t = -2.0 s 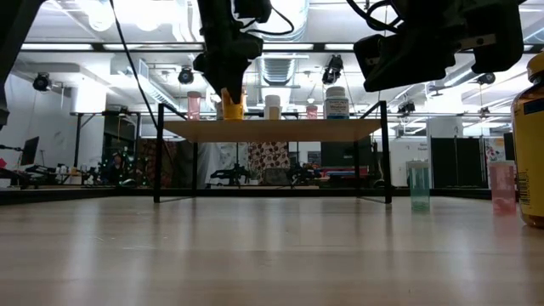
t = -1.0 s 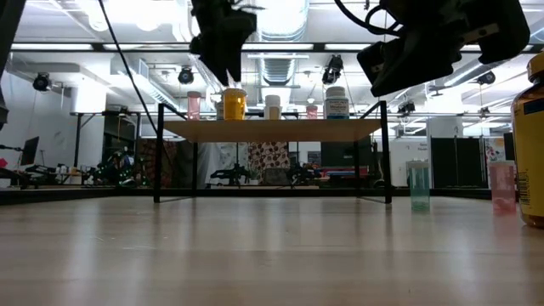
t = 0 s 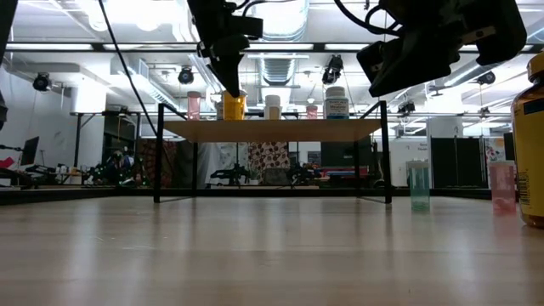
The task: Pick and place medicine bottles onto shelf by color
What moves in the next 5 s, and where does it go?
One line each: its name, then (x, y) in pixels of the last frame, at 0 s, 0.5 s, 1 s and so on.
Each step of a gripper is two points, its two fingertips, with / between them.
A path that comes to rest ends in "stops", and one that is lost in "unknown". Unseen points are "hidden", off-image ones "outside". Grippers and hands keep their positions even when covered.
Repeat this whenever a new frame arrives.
translucent green vial: (419, 185) (419, 185) (419, 185) (419, 185) (419, 185) (419, 185) (419, 185) (419, 185) (407, 153) (388, 99) (345, 83)
robot's left gripper: (234, 94)/(235, 95) (233, 93)/(235, 94) (259, 44)/(260, 43) outside outside outside outside outside outside (236, 7)/(236, 5) outside
robot's right gripper: (371, 90)/(371, 90) (371, 90)/(371, 90) (384, 95)/(382, 96) (423, 123)/(406, 127) (416, 136)/(403, 137) (415, 155)/(405, 153) (417, 166)/(407, 163) (413, 165)/(409, 164) (405, 147)/(401, 147) (389, 86)/(385, 90) (334, 22)/(332, 27)

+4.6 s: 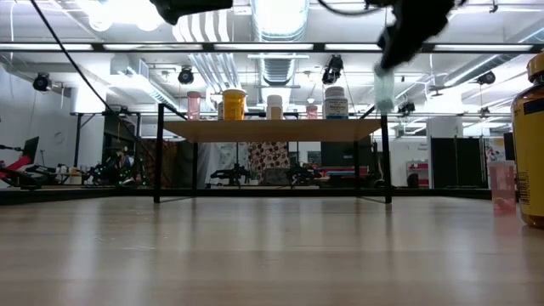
translucent green vial: (384, 88) (336, 81) (297, 83) (298, 113) stops
robot's left gripper: (232, 2)/outside outside outside outside outside outside outside outside outside outside outside
robot's right gripper: (381, 68)/(377, 73) (321, 23)/(319, 28) (296, 74)/(297, 75) (297, 104)/(299, 105) (298, 104)/(300, 105) (298, 105)/(300, 106) (297, 104)/(301, 106) (291, 74)/(295, 78) (300, 32)/(298, 38) (316, 23)/(314, 26) (308, 26)/(305, 29)

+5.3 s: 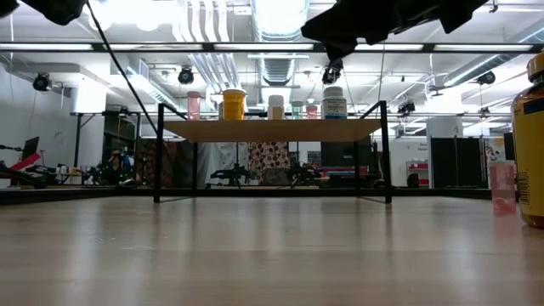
translucent green vial: hidden hidden hidden (12, 117) (173, 59) (223, 7) (208, 68) (198, 108) (199, 110) stops
robot's left gripper: outside outside outside outside (192, 51)/(195, 43) (210, 2)/outside (202, 62)/(205, 61) (190, 107)/(193, 106) (189, 110)/(193, 109) (190, 110)/(195, 109) (188, 105)/(193, 104)
robot's right gripper: (308, 27)/(306, 29) (312, 37)/(309, 39) (312, 37)/(310, 40) (313, 40)/(311, 42) (332, 37)/(329, 39) (333, 39)/(330, 41) (334, 41)/(331, 43) (335, 42)/(332, 44) (336, 44)/(333, 46) (338, 47)/(335, 49) (338, 48)/(335, 50)

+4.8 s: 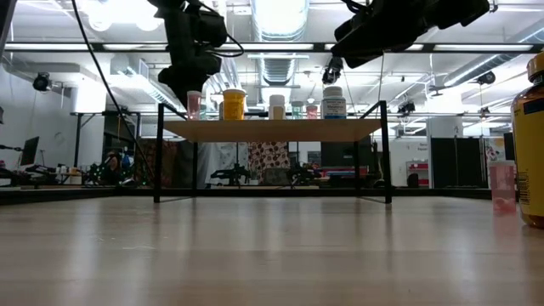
large yellow fish oil bottle: (541, 142) (541, 142) (541, 142) (541, 142) (541, 142) (541, 142) (537, 142) (511, 118) (432, 90) (325, 69) (316, 81)
robot's left gripper: (190, 110)/(195, 109) (194, 73)/(200, 70) outside outside outside outside outside outside outside outside outside
robot's right gripper: (338, 47)/(335, 49) (341, 54)/(338, 56) (344, 57)/(341, 59) (390, 74)/(386, 88) outside/(510, 31) outside/(541, 45) outside/(533, 83) outside/(507, 83) (400, 16)/(383, 31) (334, 35)/(333, 41) (320, 55)/(319, 58)

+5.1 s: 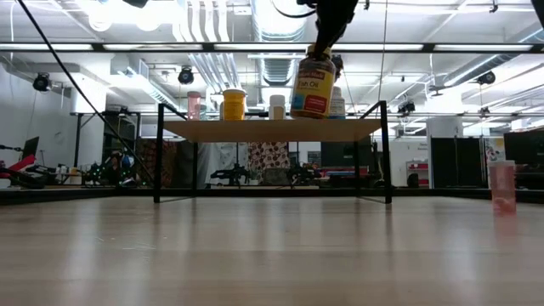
robot's right gripper: (318, 56)/(318, 59) (317, 56)/(317, 60) (315, 49)/(316, 54) (322, 39)/(323, 42) (332, 48)/(332, 48) (334, 78)/(334, 78) (331, 87)/(331, 87) (338, 90)/(338, 90) (325, 47)/(325, 47) (305, 50)/(305, 50) (315, 58)/(315, 58)

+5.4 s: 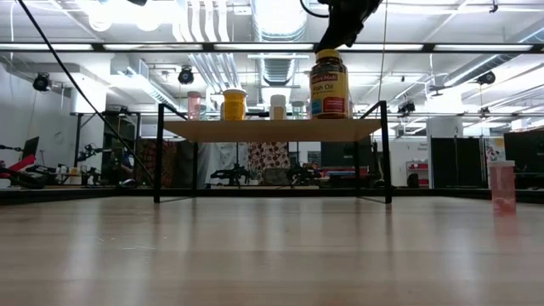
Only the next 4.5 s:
robot's left gripper: outside outside outside (237, 8)/outside (250, 3)/outside (251, 1)/outside outside outside outside outside
robot's right gripper: (318, 52)/(318, 52) (360, 41)/(360, 41) (342, 74)/(342, 74) (346, 50)/(346, 50) (369, 55)/(369, 55) (414, 79)/(414, 79) (490, 115)/(490, 116) (495, 145)/(499, 150) (489, 166)/(493, 168) (491, 162)/(492, 164)

